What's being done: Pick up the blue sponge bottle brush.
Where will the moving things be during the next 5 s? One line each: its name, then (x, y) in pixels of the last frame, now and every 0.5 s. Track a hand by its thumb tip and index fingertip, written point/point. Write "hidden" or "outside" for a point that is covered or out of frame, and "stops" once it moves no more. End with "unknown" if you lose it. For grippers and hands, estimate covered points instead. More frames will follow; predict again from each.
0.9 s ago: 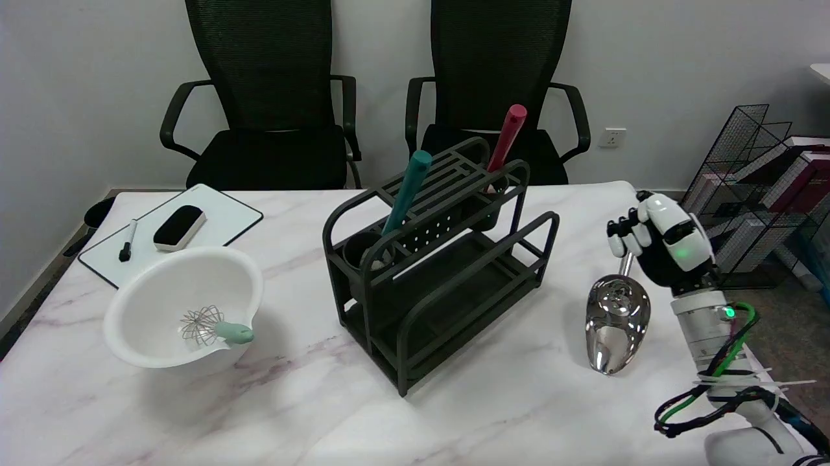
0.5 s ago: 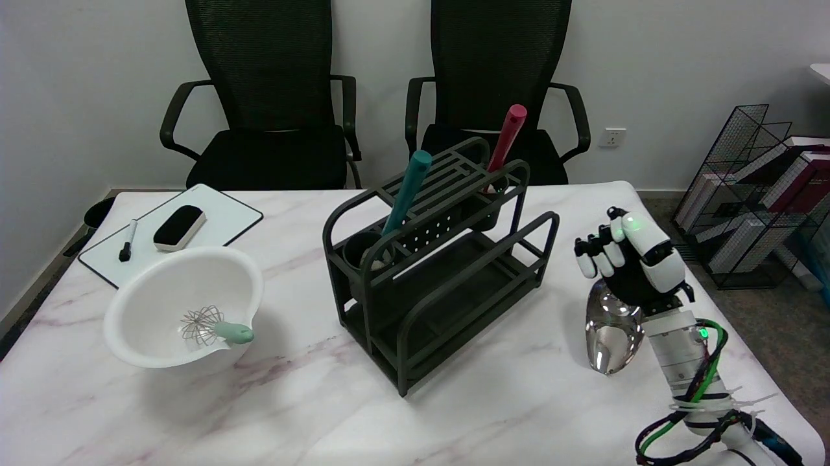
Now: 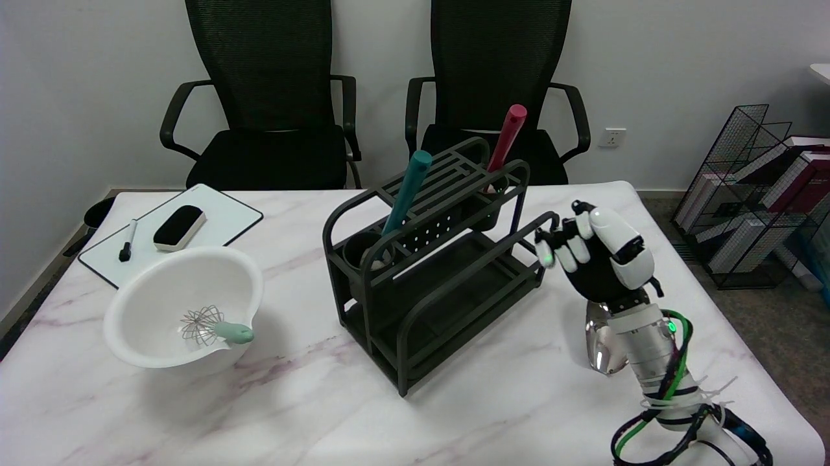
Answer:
five-fingered robot hand: (577, 206)/(567, 224) (557, 186)/(526, 159) (526, 169)/(483, 109) (488, 156)/(445, 85) (460, 151)/(422, 76) (431, 157)/(398, 84) (412, 172)/(377, 101) (402, 182)/(373, 124) (396, 179)/(381, 150) (389, 173)/(382, 154) (383, 165)/(381, 156)

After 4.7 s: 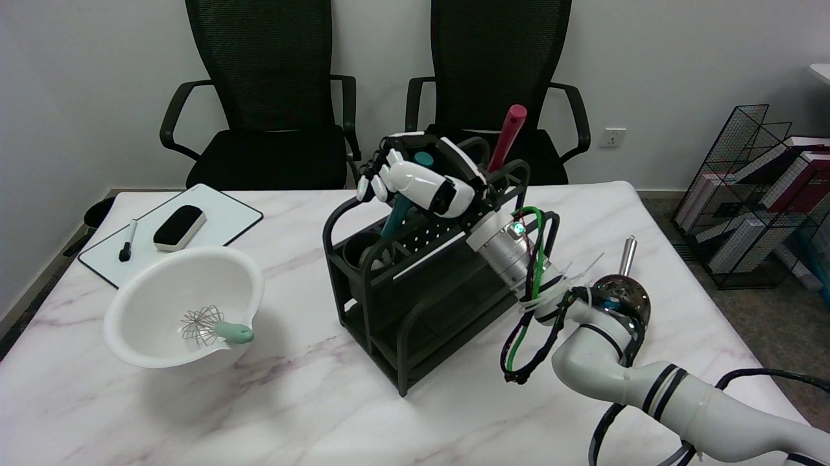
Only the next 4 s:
blue sponge bottle brush: (397, 215) (397, 213) (397, 212) (394, 210) (380, 202) (371, 193) (384, 171) (397, 150) (407, 133)
five-fingered robot hand: (386, 170)/(381, 154) (381, 163)/(381, 157) (375, 156)/(380, 161) (366, 149)/(376, 161) (339, 141)/(354, 152) (324, 126)/(342, 137) (356, 83)/(367, 98) (388, 41)/(391, 60) (414, 6)/(411, 28)

